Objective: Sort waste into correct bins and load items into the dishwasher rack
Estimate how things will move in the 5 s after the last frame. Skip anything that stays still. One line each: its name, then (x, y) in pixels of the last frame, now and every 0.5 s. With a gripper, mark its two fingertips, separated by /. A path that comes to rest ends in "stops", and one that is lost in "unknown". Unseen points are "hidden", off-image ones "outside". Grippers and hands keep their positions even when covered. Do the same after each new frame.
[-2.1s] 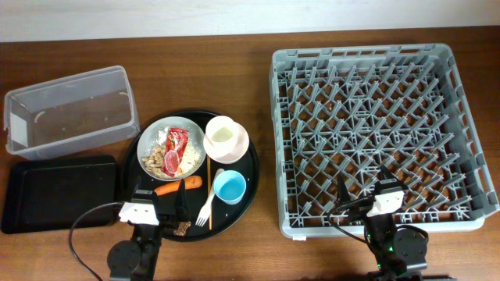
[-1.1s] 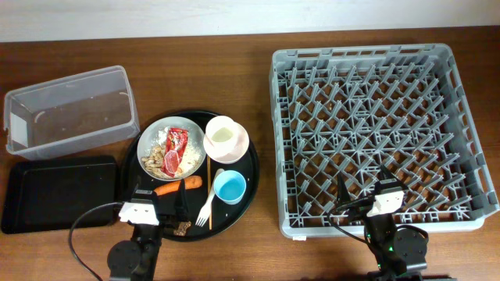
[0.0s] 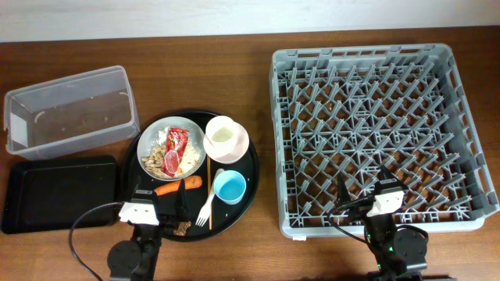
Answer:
red wrapper: (175, 151) (175, 151) (175, 151) (175, 151) (175, 151) (176, 151) (176, 151) (173, 149) (147, 125) (103, 86) (117, 108)
robot's left gripper: (139, 177)/(180, 180) (139, 177)/(180, 180) (141, 178)/(182, 181) (138, 182)/(180, 183) (144, 166)/(185, 165) (144, 166)/(177, 162) (158, 170)/(171, 167) (164, 170)/(167, 169) (155, 148)/(155, 148) (94, 107)/(94, 107) (98, 113)/(115, 106)
robot's right gripper: (340, 175)/(380, 167) (340, 175)/(380, 167) (333, 179)/(371, 169) (335, 191)/(373, 182) (335, 187)/(373, 184) (339, 189)/(378, 187) stops

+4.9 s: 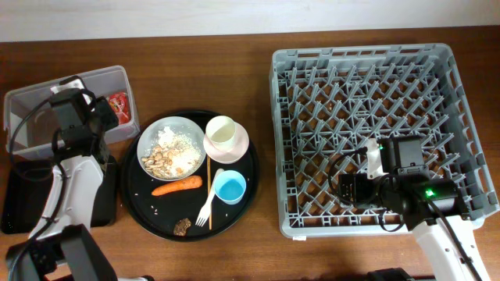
crumpled white tissue: (165, 137) hidden hidden hidden hidden hidden hidden hidden (95, 130) stops
cream cup: (222, 133) (222, 133) (222, 133) (222, 133) (222, 133) (222, 133) (222, 133) (222, 133) (222, 135) (223, 140) (253, 148)
robot's left gripper: (83, 112)/(103, 103) (152, 129)/(170, 125) (153, 141)/(166, 139) (160, 140)/(160, 140) (145, 118)/(145, 118) (86, 113)/(101, 107) (89, 110)/(109, 102) (128, 112)/(143, 108) (201, 123)/(219, 125) (211, 139)/(211, 139) (246, 141)/(246, 141)
robot's right gripper: (339, 189)/(378, 187) (339, 189)/(378, 187) (339, 189)/(378, 187) (339, 189)/(378, 187) (339, 189)/(378, 187) (339, 189)/(378, 187) (339, 189)/(378, 187) (339, 189)/(378, 187) (339, 189)/(378, 187) (339, 189)/(378, 187) (309, 177)/(338, 162)

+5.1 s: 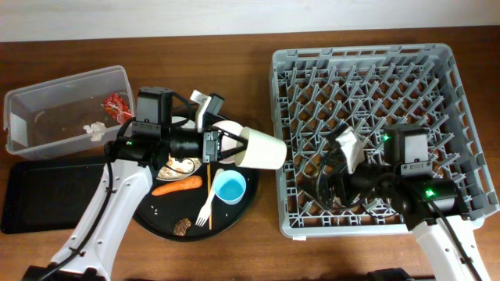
cream cup: (261, 150) (277, 162) (282, 164) (286, 164) (300, 164) (353, 166) (406, 169) (437, 172) (436, 177) (435, 182) (434, 184)
blue cup: (230, 187) (230, 187) (230, 187) (230, 187) (230, 187) (230, 187) (230, 187) (230, 187) (230, 187) (230, 187) (235, 169)
robot's left gripper: (248, 144)/(248, 144) (265, 157)/(265, 157) (269, 160)/(269, 160) (270, 156)/(270, 156) (278, 160)/(278, 160) (252, 159)/(256, 158) (185, 159)/(190, 157) (184, 159)/(189, 158) (183, 160)/(190, 157) (196, 170)/(208, 168) (210, 182)/(219, 182)
robot's right gripper: (300, 184)/(322, 160) (293, 189)/(302, 151) (292, 190)/(298, 153) (292, 192)/(296, 154) (293, 183)/(296, 159) (296, 169)/(304, 155) (367, 155)/(388, 159) (442, 173)/(460, 188) (422, 166)/(454, 194) (380, 155)/(414, 170) (356, 157)/(391, 164)

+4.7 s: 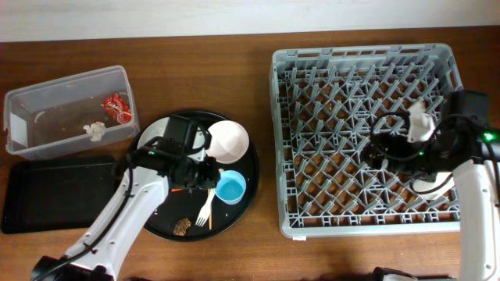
cream cup: (434, 184) (434, 184) (434, 184) hidden hidden hidden hidden (445, 173) stops
blue cup: (230, 187) (238, 157) (249, 136) (264, 146) (270, 151) (294, 156) (346, 160) (399, 164) (419, 160) (418, 152) (416, 145)
robot's left gripper: (205, 178)/(218, 177) (216, 184)/(216, 184) (237, 135)/(237, 135) (258, 150)/(258, 150) (261, 152)/(261, 152) (211, 159)/(228, 155) (181, 163)/(202, 159) stops
robot's right gripper: (362, 156)/(396, 165) (356, 157)/(391, 164) (323, 163)/(342, 148) (280, 182)/(285, 145) (280, 173)/(283, 151) (310, 152)/(325, 144) (406, 148)/(426, 156) (405, 152)/(425, 162) (412, 156)/(432, 165) (410, 160)/(430, 168) (407, 119)/(443, 137)

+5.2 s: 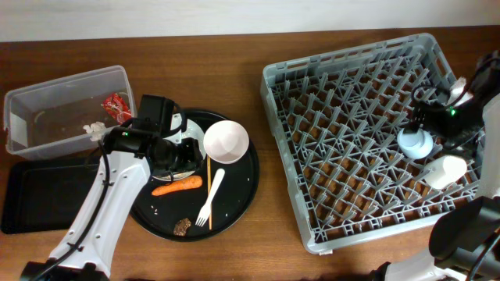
cream cup: (445, 173) (445, 173) hidden hidden (434, 186) stops
blue cup: (415, 143) (415, 143) hidden (408, 153) (409, 153) (408, 153) (407, 153) hidden (407, 153) stops
robot's left gripper: (180, 165)/(201, 160) (179, 165)/(200, 160) (179, 165)/(200, 160) (179, 165)/(200, 161) (179, 165)/(200, 161) (179, 165)/(200, 161) (178, 165)/(201, 161) (176, 141)/(199, 137) (188, 145)/(205, 142) (206, 147)/(206, 147) (212, 138)/(212, 138)
robot's right gripper: (403, 134)/(440, 152) (367, 168)/(376, 169) (354, 185)/(360, 185) (344, 177)/(357, 178) (378, 142)/(394, 143) (412, 150)/(431, 157) (399, 148)/(422, 157) (347, 157)/(376, 156) (344, 164)/(372, 162) (344, 164)/(372, 162) (339, 161)/(368, 159)

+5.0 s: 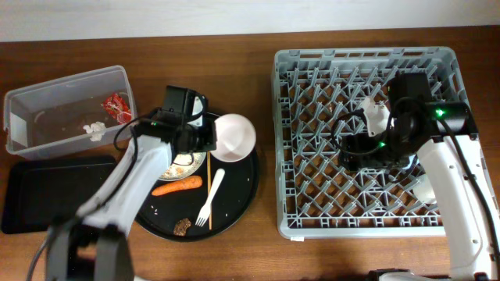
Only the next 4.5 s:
pale pink bowl: (232, 137) (271, 152) (290, 160) (292, 162) (292, 162) hidden (422, 94) (389, 87) hidden (355, 107)
robot's left gripper: (212, 138)/(212, 138) (261, 149)/(261, 149) (261, 149)/(266, 150) (211, 145)/(220, 145) (197, 147)/(206, 146) (196, 149)/(206, 148) (197, 149)/(206, 148) (197, 149)/(206, 148) (196, 149)/(206, 149) (194, 153)/(207, 152)
robot's right gripper: (339, 161)/(368, 159) (304, 158)/(327, 154) (314, 159)/(317, 158) (323, 149)/(338, 148) (310, 160)/(316, 159) (375, 104)/(375, 104) (448, 95)/(448, 95) (370, 112)/(392, 109) (360, 116)/(399, 114) (359, 136)/(402, 142)

